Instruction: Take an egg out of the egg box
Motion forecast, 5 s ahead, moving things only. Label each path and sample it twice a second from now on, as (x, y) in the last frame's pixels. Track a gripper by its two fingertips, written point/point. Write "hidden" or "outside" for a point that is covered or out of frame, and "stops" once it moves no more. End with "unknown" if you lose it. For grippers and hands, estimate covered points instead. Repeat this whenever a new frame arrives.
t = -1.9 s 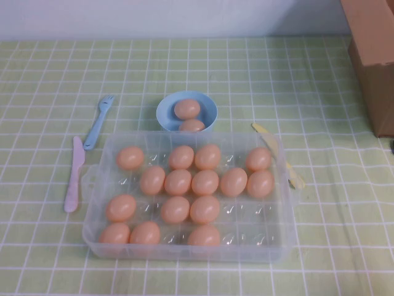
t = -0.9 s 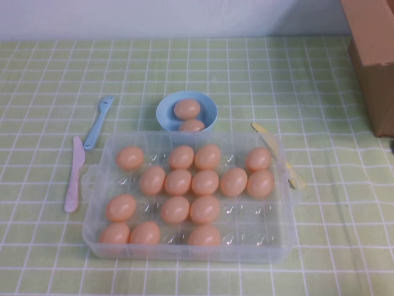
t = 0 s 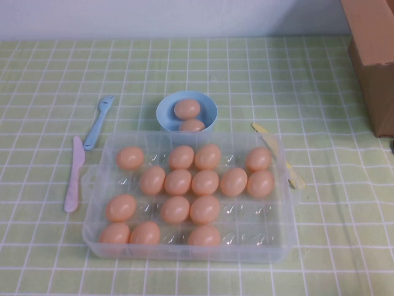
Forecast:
robot's left gripper: outside outside (29, 208)/(29, 208) (106, 196)/(106, 196) (127, 201)/(129, 205) (118, 167)/(129, 194) (120, 183)/(130, 209) (119, 193)/(128, 218) (120, 194)/(128, 219) (117, 193)/(126, 218) (119, 195)/(126, 213)

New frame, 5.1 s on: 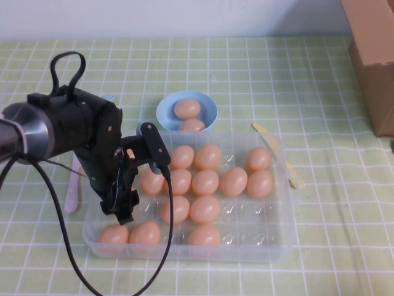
brown egg: hidden (172, 97) hidden hidden hidden hidden (173, 119) stops
robot's left gripper: (119, 192)/(126, 211) (168, 92)/(182, 110) (177, 95)/(192, 105) (173, 103)/(187, 112) (171, 106)/(185, 115) (170, 112)/(187, 122) (166, 94)/(188, 107) (145, 64)/(146, 65) (78, 145)/(79, 145) (21, 217)/(22, 217) outside

